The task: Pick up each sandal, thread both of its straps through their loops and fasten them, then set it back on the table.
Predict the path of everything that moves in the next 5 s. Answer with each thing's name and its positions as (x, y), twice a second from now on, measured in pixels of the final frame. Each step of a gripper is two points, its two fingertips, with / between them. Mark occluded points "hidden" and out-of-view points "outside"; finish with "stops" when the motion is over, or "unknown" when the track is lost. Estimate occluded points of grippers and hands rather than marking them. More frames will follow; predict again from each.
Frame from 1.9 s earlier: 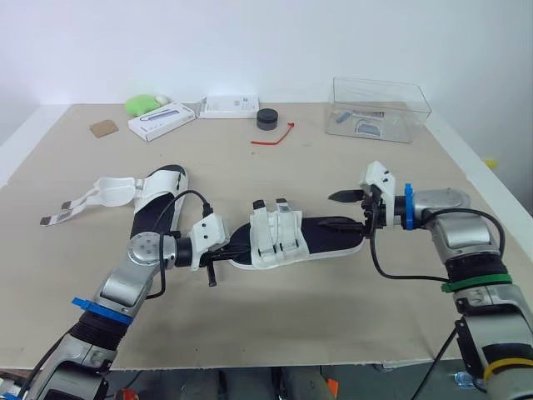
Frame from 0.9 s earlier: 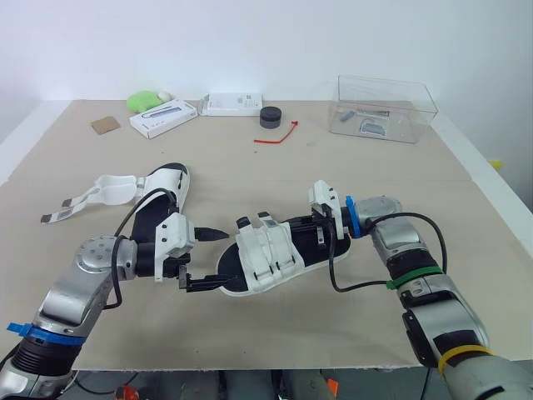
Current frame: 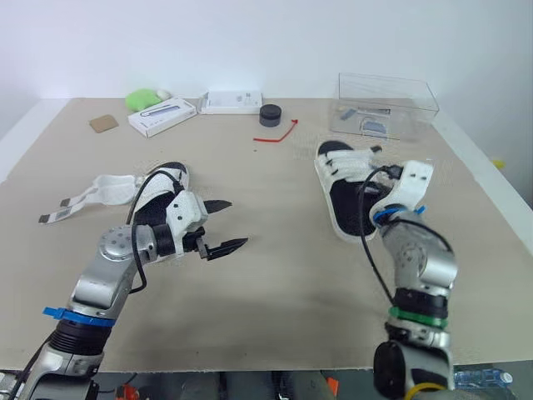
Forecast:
black and white sandal: (350, 188) (344, 196) (340, 201) stops
black and white sandal: (148, 208) (148, 208) (148, 208) (148, 208) (148, 208) (148, 208) (148, 204) (153, 201) (220, 255) (231, 256) (229, 249)
left gripper: (232, 203)/(249, 239) (235, 209)/(251, 244) (220, 205)/(245, 234) (179, 193)/(224, 207) (152, 202)/(204, 204) (147, 200)/(199, 202) (155, 193)/(192, 195) (180, 194)/(186, 197) (221, 279)/(224, 281) (226, 282)/(229, 284) (227, 274)/(230, 275)
right gripper: (364, 183)/(366, 188) (354, 195)/(357, 200) (321, 195)/(321, 211) (266, 180)/(258, 217) (251, 181)/(245, 217) (247, 177)/(239, 212) (247, 176)/(238, 211) (247, 173)/(237, 208) (253, 182)/(248, 219) stops

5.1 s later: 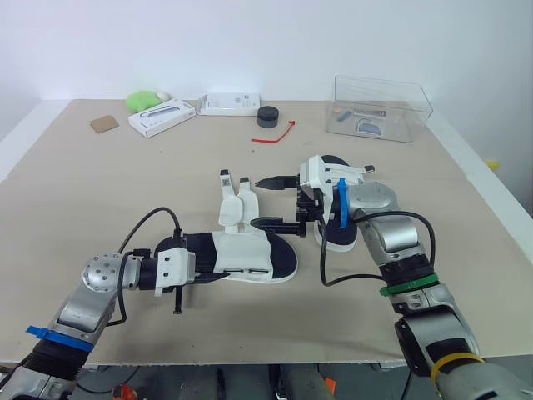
left gripper: (227, 273)/(231, 274) (227, 270)/(231, 272) (218, 257)/(223, 276) (201, 246)/(204, 283) (202, 220)/(215, 240) (213, 213)/(220, 207) (219, 211)/(231, 198) (229, 202)/(241, 186) (232, 197)/(241, 188) (233, 191)/(239, 188) (234, 187)/(238, 186)
right gripper: (254, 184)/(250, 223) (260, 211)/(262, 250) (265, 219)/(267, 250) (279, 232)/(277, 242) (273, 247)/(271, 253) (270, 256)/(269, 259) stops

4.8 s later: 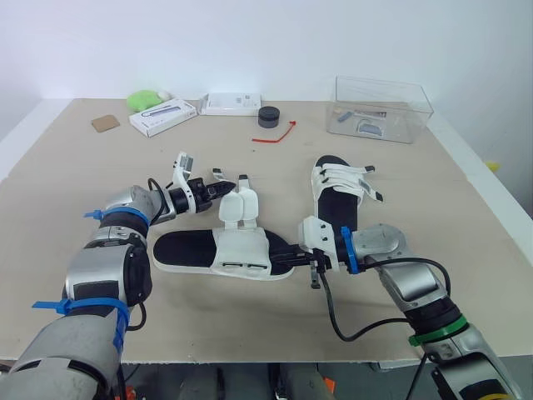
left gripper: (232, 187)/(236, 184) (237, 187)/(240, 188) (236, 207)/(238, 208) (234, 232)/(235, 231) (232, 257)/(231, 254) (224, 268)/(226, 254) (214, 277)/(220, 247) (209, 274)/(216, 235) (213, 256)/(215, 217) (216, 237)/(213, 199) (224, 231)/(225, 194)

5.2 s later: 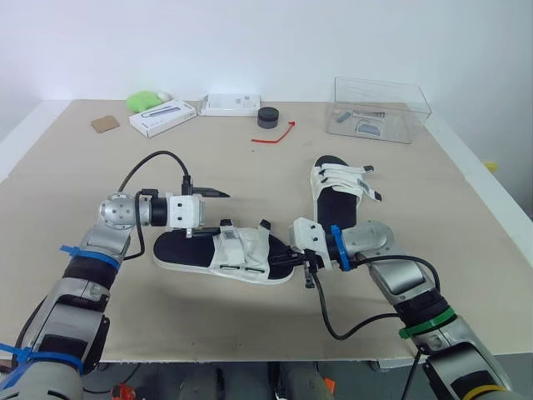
left gripper: (227, 231)/(231, 197) (232, 211)/(233, 208) (236, 236)/(238, 232) (241, 260)/(243, 257) (239, 299)/(247, 274) (221, 291)/(219, 250) (205, 315)/(197, 282) (228, 326)/(218, 298) (229, 322)/(224, 316) (218, 272)/(215, 272) (220, 237)/(217, 238)

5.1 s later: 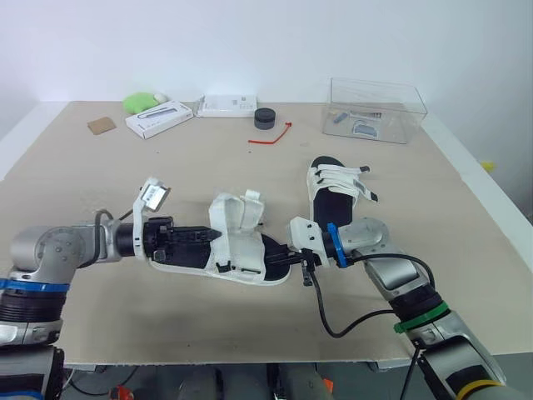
left gripper: (222, 234)/(219, 235) (225, 224)/(222, 226) (222, 237)/(219, 238) (226, 234)/(223, 235) (225, 240)/(222, 241) (228, 240)/(224, 241) (231, 236)/(228, 236) (229, 239)/(226, 239) (228, 241)/(225, 242) (225, 244)/(222, 245) (222, 245)/(219, 246)

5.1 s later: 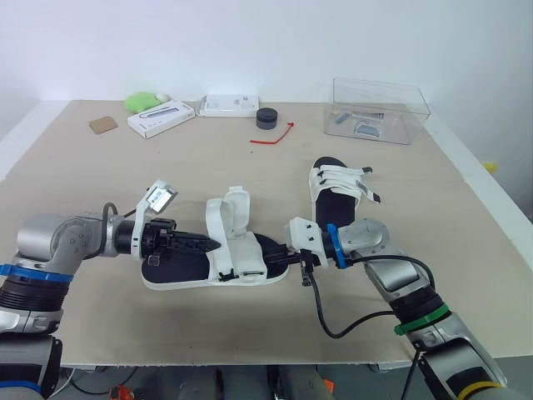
left gripper: (222, 245)/(218, 246) (224, 261)/(221, 262) (226, 254)/(219, 245) (229, 256)/(221, 244) (231, 264)/(223, 253) (233, 273)/(226, 262) (222, 272)/(218, 259) (208, 278)/(210, 262) (216, 294)/(221, 282) (226, 292)/(231, 284) (236, 291)/(242, 287)

